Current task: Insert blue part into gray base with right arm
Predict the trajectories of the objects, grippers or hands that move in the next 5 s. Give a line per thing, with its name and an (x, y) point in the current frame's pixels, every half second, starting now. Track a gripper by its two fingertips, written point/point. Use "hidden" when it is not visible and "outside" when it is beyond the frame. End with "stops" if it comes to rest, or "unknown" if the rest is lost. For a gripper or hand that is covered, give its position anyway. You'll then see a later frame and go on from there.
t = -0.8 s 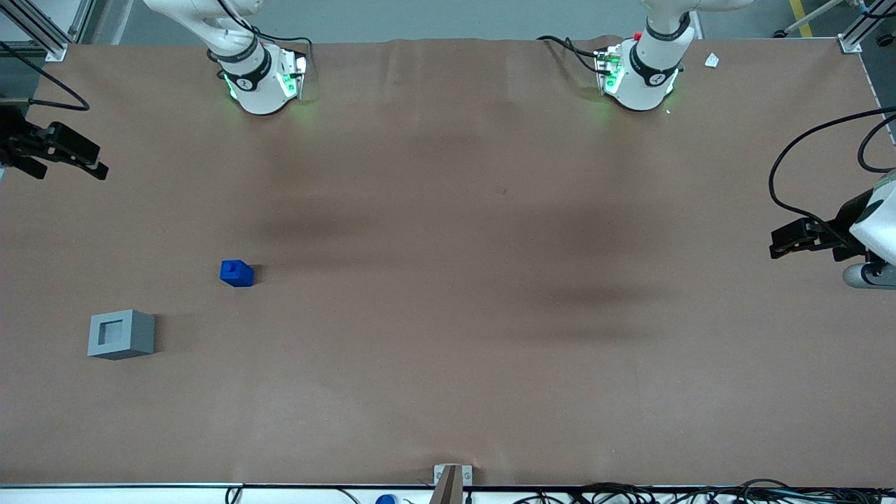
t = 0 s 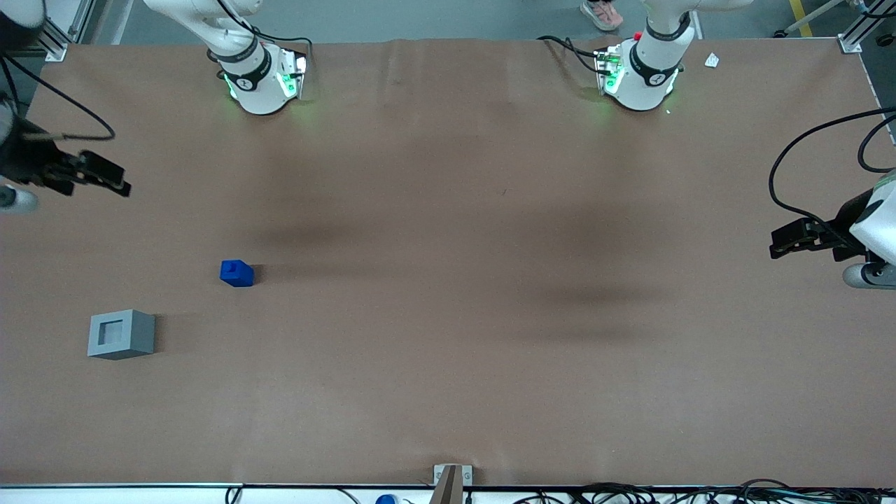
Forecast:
blue part: (237, 273) (237, 273) (237, 273) (237, 273) (238, 274) (218, 283) (181, 295) (141, 308) (100, 321) (97, 327) (99, 330)
gripper: (75, 191)/(127, 191) (142, 241)/(185, 242) (180, 268)/(220, 268) (210, 276)/(245, 275) (225, 275)/(246, 275) (213, 284)/(233, 284) (131, 296)/(153, 295) (89, 314)/(112, 312) (76, 326)/(100, 322) (84, 332)/(107, 329) (80, 335)/(103, 332)

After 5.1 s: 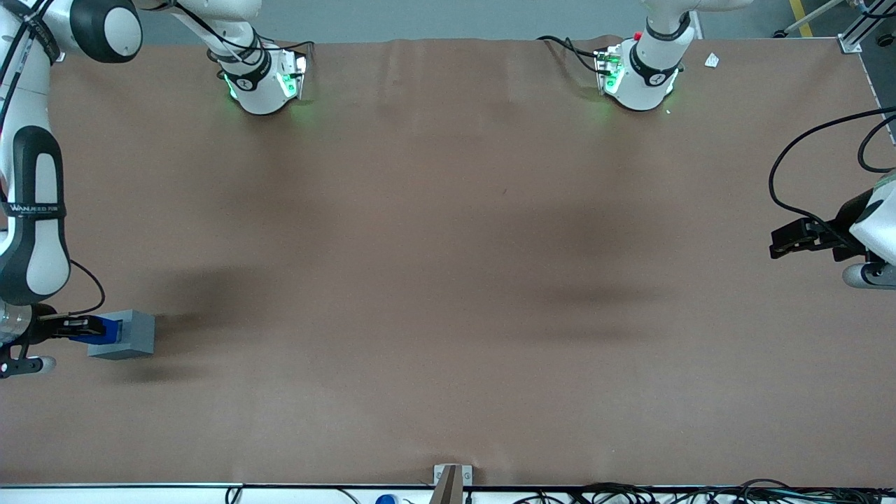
gripper: (81, 335)/(104, 332) (89, 336)/(112, 333) (86, 335)/(109, 333) (85, 335)/(107, 332) (85, 335)/(107, 332) (87, 334)/(109, 331) (87, 334)/(110, 332) (77, 335)/(115, 330) (66, 331)/(108, 327) (43, 287)/(89, 287) (14, 230)/(68, 231)

